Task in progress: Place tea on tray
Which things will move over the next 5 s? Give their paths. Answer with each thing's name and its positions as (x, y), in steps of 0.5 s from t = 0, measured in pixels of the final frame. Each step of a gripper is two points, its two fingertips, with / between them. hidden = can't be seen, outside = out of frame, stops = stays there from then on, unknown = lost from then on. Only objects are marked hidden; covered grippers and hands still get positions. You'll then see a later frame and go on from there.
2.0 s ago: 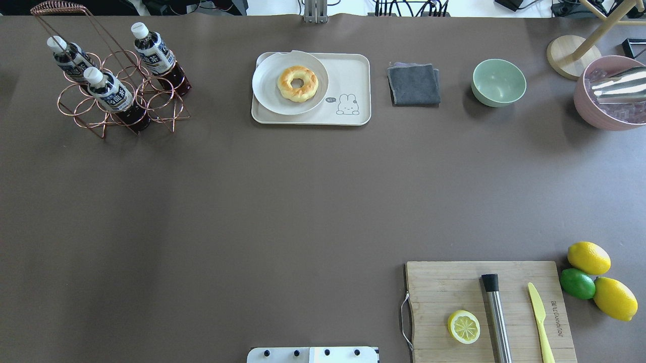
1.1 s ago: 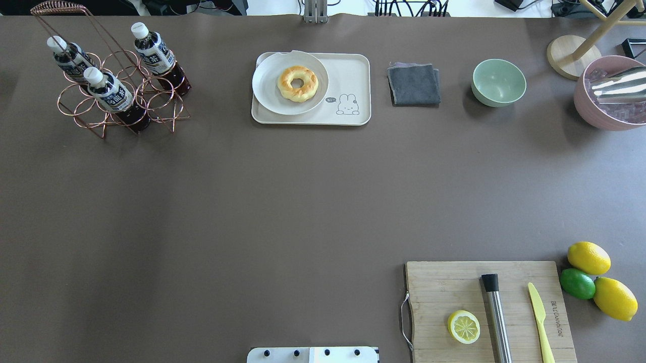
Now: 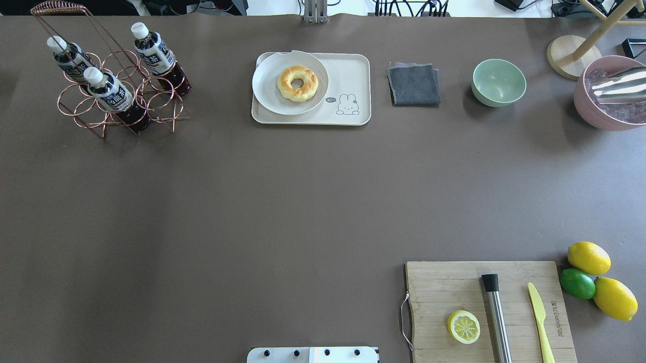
robot's left gripper: outside outside outside outside outside outside outside/(28, 84) (35, 72)/(76, 75) (60, 70)/(100, 74) (70, 69)/(108, 73) (80, 73)/(116, 77)

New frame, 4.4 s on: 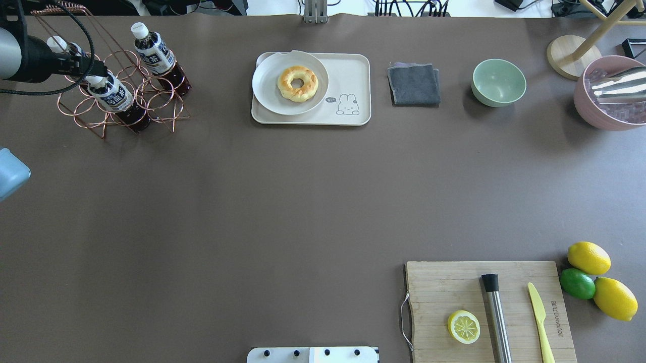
tea bottle with white cap: (117, 101) (117, 99) (117, 98) (115, 95) (89, 73) (107, 60) (194, 102) (264, 154) hidden hidden hidden
robot's left gripper: (66, 68)/(105, 72) (77, 72)/(114, 76) (92, 76)/(109, 78) (85, 69)/(100, 71) (42, 37)/(59, 37) (62, 18)/(81, 18) (163, 68)/(183, 67) (259, 136)/(277, 134) (286, 173)/(303, 172) (293, 187)/(310, 187) (297, 195)/(314, 195)

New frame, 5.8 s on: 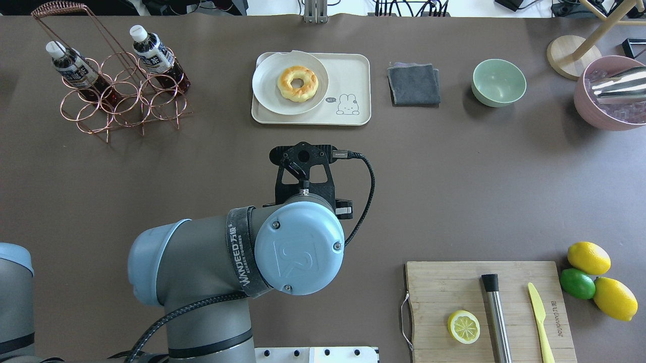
robot's left gripper: (300, 204)/(317, 203) (295, 205)/(322, 204) (281, 196)/(331, 193) (217, 153)/(268, 155) (152, 127)/(202, 135) (96, 111)/(145, 123) (55, 117)/(101, 129) stops
robot's right gripper: outside outside (639, 158)/outside (549, 138)/(585, 142) (428, 152)/(468, 163) (328, 181)/(376, 192) (284, 192)/(332, 201) (283, 205)/(326, 212) (281, 205)/(321, 209) stops

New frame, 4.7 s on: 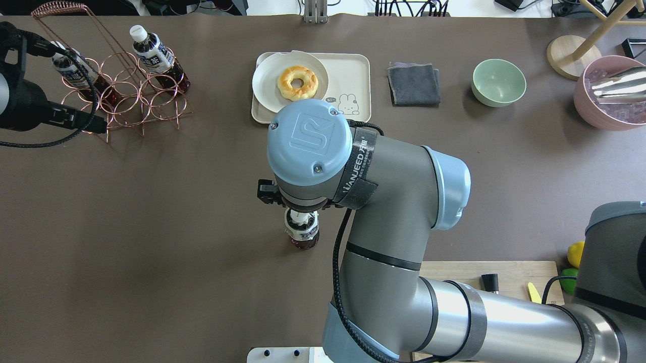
tea bottle with white cap: (302, 226) (302, 226) (305, 211) (308, 196) (324, 137) (345, 71) (366, 49) (356, 52) (351, 60) stops
robot's right gripper: (283, 204)/(319, 206) (282, 209)/(315, 210) (286, 210)/(308, 211) (284, 196)/(302, 196) (313, 124)/(330, 124) (333, 43)/(348, 43) (356, 20)/(371, 20) (347, 20)/(361, 20) (339, 32)/(353, 33) (335, 34)/(360, 34) (347, 16)/(388, 19)

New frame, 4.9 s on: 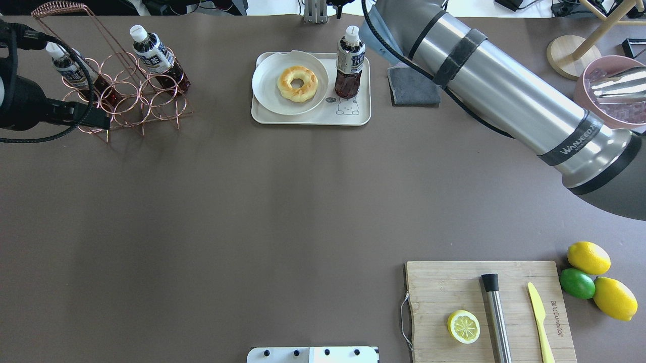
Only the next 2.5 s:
robot's left gripper: (61, 119)/(106, 124) (13, 113)/(60, 116) outside outside outside outside
robot's right gripper: (335, 19)/(375, 21) (427, 32)/(469, 30) (558, 96)/(599, 89) (645, 146)/outside outside outside

